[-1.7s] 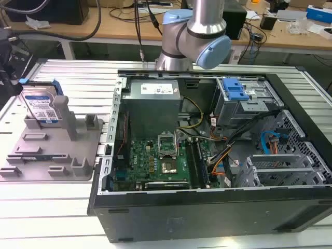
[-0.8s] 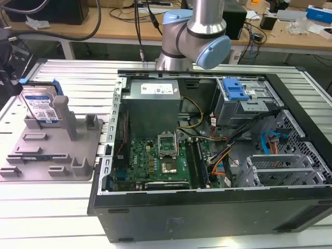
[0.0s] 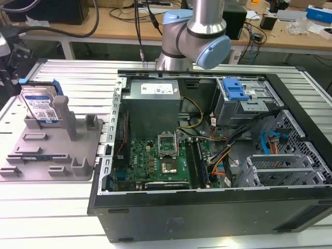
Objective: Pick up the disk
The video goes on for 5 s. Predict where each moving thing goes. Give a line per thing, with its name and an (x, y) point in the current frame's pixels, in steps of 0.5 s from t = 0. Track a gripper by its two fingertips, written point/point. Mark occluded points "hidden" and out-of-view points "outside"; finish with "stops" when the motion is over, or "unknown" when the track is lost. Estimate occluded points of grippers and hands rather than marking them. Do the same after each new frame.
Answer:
black two-finger gripper: (17, 95)/(17, 85) (18, 95)/(16, 85) (19, 94)/(14, 86) (24, 91)/(9, 89) (26, 90)/(5, 92) (26, 89)/(3, 94) (26, 88)/(3, 96) (25, 88)/(4, 98) (24, 88)/(4, 99) stops

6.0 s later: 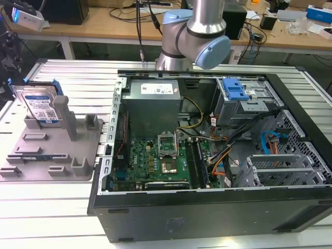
black two-finger gripper: (22, 86)/(8, 100) (22, 80)/(12, 92) (21, 78)/(11, 88) (21, 78)/(11, 87) (21, 78)/(12, 86) (22, 77)/(13, 85) (23, 78)/(14, 86) (24, 79)/(15, 87) (24, 81)/(16, 89) (25, 82)/(17, 90) (26, 83)/(17, 92)

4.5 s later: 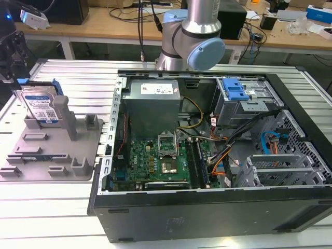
black two-finger gripper: (25, 82)/(17, 90) (26, 83)/(17, 92) (26, 84)/(18, 93) (27, 85)/(19, 95) (27, 86)/(20, 96) (28, 87)/(20, 97) (28, 88)/(20, 98) (27, 89)/(21, 98) (25, 91)/(23, 98) stops

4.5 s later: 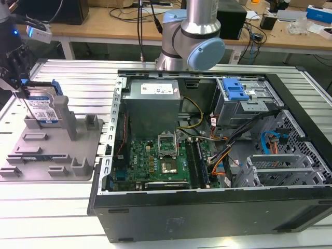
hard disk in blue caddy: (41, 104) (41, 103) (41, 103) (41, 103) (41, 103) (41, 103) (40, 100) (35, 91) (30, 81) (26, 70) (22, 59)
black two-finger gripper: (25, 92)/(23, 98) (25, 92)/(23, 98) (25, 91)/(23, 98) (25, 91)/(23, 98) (25, 91)/(23, 98) (25, 91)/(23, 97) (23, 88)/(22, 94) (18, 77)/(16, 84) (12, 67)/(10, 74) outside outside

